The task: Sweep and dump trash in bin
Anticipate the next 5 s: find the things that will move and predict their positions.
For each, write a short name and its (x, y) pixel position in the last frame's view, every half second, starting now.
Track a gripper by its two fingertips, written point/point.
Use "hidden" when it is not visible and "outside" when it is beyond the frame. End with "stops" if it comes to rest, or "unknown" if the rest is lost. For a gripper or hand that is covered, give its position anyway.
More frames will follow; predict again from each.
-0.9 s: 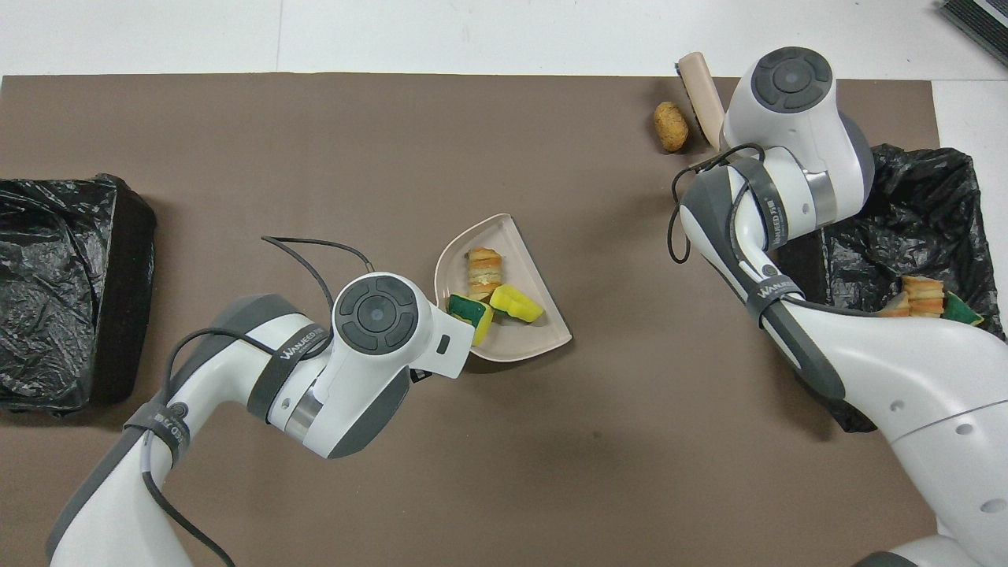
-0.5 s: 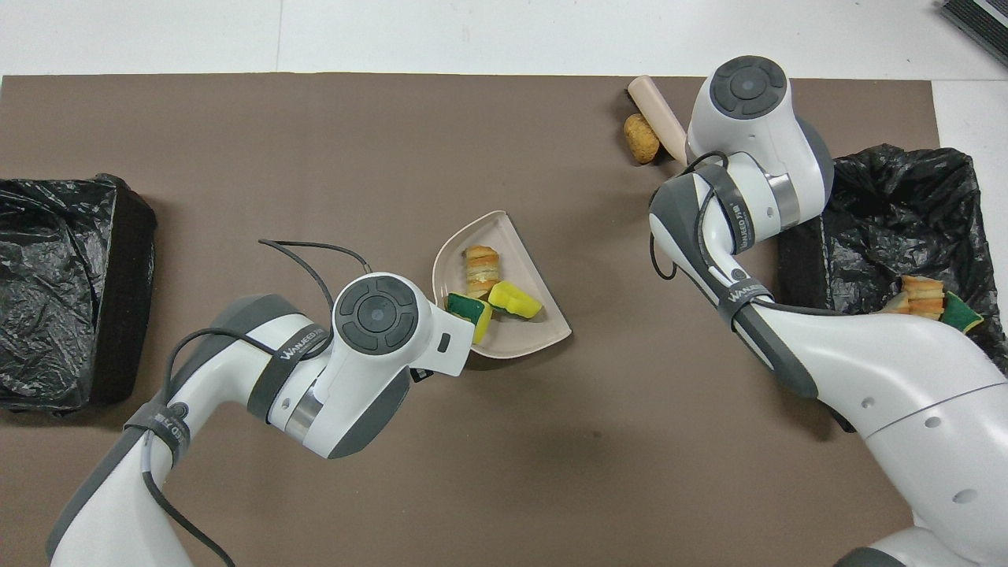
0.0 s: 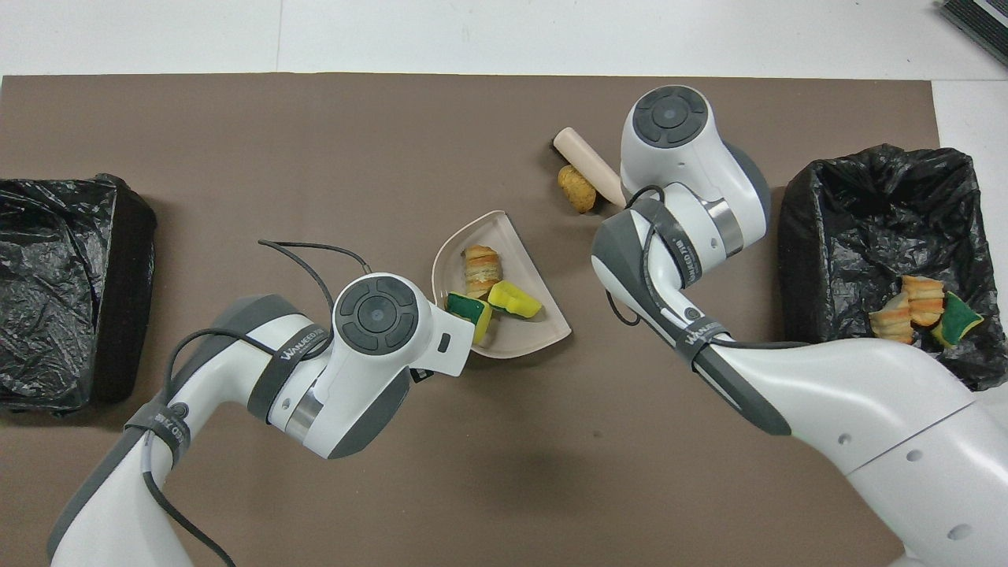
beige dustpan: (485, 294) (485, 294) (485, 294) (452, 293) (339, 274) (165, 257) (45, 263) (0, 286) hidden hidden (8, 297)
beige hand brush: (632, 203) (553, 263) (551, 285) (573, 309) (554, 346) hidden hidden (468, 460) stops
brown nugget: (576, 189) (514, 241) (492, 256) (469, 254) (364, 234) (185, 216) (51, 226) hidden (16, 255) (17, 255) hidden
striped croissant piece: (482, 269) (481, 269) (468, 285) (438, 279) (329, 261) (197, 243) hidden hidden (0, 294) (0, 294) hidden
yellow sponge piece: (515, 299) (512, 298) (510, 301) (482, 301) (374, 286) (198, 270) (61, 276) (2, 308) (24, 328) (19, 340) hidden
green and yellow sponge piece: (469, 315) (469, 315) (480, 327) (448, 328) (341, 317) (170, 305) (46, 312) hidden (0, 328) (0, 357) (0, 364)
robot's left gripper: (411, 343)/(402, 325) (411, 343)/(402, 325) (411, 343)/(402, 325) (381, 330)/(376, 311) (242, 314)/(236, 292) (21, 309)/(13, 286) outside outside outside outside outside
robot's right gripper: (652, 215)/(641, 226) (578, 281)/(568, 292) (581, 305)/(569, 315) (622, 335)/(607, 345) (559, 398)/(542, 403) (476, 468)/(459, 470) (490, 479)/(448, 483) (522, 439)/(456, 438) (620, 366)/(547, 356) (759, 296)/(678, 295) (834, 278)/(748, 274)

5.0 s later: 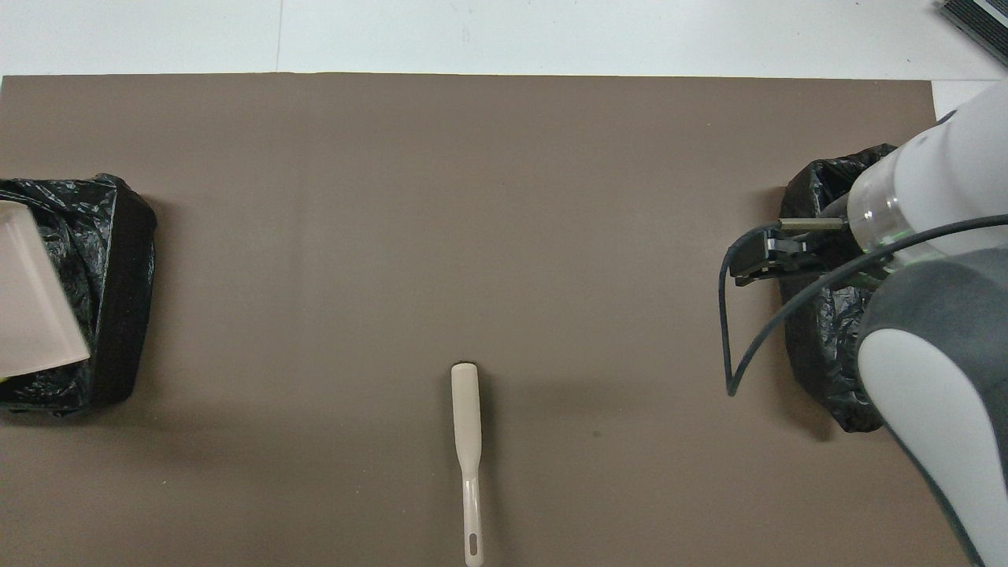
beige dustpan: (0, 299) (171, 253) (352, 224) (443, 208) (453, 205) (449, 214) stops
robot's left gripper: outside (84, 318)/(68, 300) (316, 304)/(296, 295) (444, 282)/(424, 280) (456, 272)/(436, 270) (458, 276)/(439, 276) (453, 258)/(394, 258) (304, 264)/(229, 252) (162, 275)/(66, 256) (128, 244)/(31, 228) (110, 261)/(11, 246)
robot's right gripper: (830, 279)/(744, 275) (926, 267)/(835, 256) (973, 265)/(880, 263) (983, 268)/(890, 265) (979, 269)/(886, 267) (982, 270)/(888, 267) (980, 273)/(887, 270) (981, 293)/(887, 290) stops

